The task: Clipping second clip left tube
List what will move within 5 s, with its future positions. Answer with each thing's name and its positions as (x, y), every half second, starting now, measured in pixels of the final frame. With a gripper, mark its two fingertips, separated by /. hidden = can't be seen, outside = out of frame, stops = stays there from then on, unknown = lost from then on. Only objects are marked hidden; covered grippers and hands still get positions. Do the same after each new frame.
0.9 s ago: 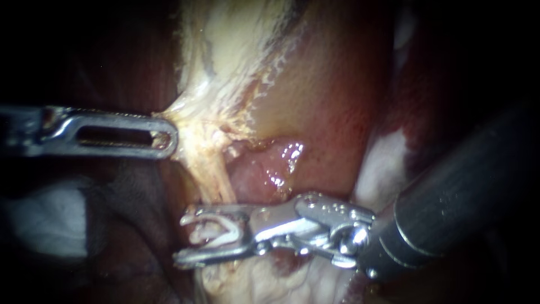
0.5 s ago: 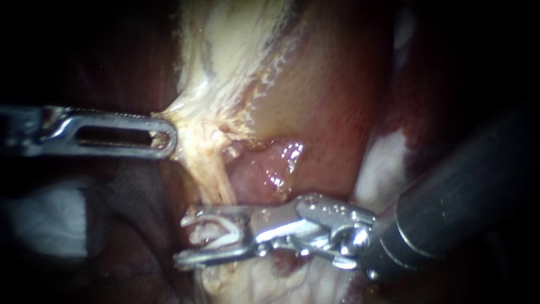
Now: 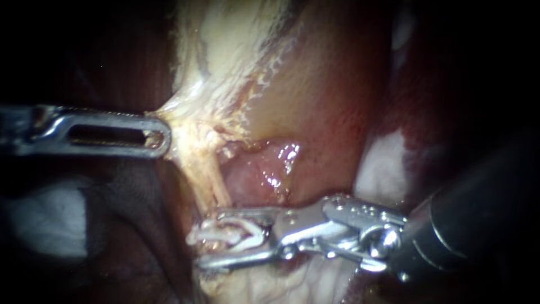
white surgical clip: (237, 236) (265, 231) (256, 231) (246, 230) (236, 227) (234, 228) (225, 235) (211, 238) (201, 241) stops
left gripper: (170, 139)/(164, 129) (168, 139)/(163, 130) (167, 142)/(162, 132) (168, 145)/(163, 135) (169, 148)/(164, 138) (170, 150)/(165, 141) stops
right gripper: (208, 215)/(197, 263) (233, 208)/(225, 258) (224, 209)/(216, 259) (215, 208)/(207, 259) (208, 207)/(199, 255) (207, 207)/(196, 255) (198, 212)/(186, 263) (183, 219)/(172, 269) (173, 225)/(163, 270) (176, 235)/(170, 258) (177, 241)/(175, 251)

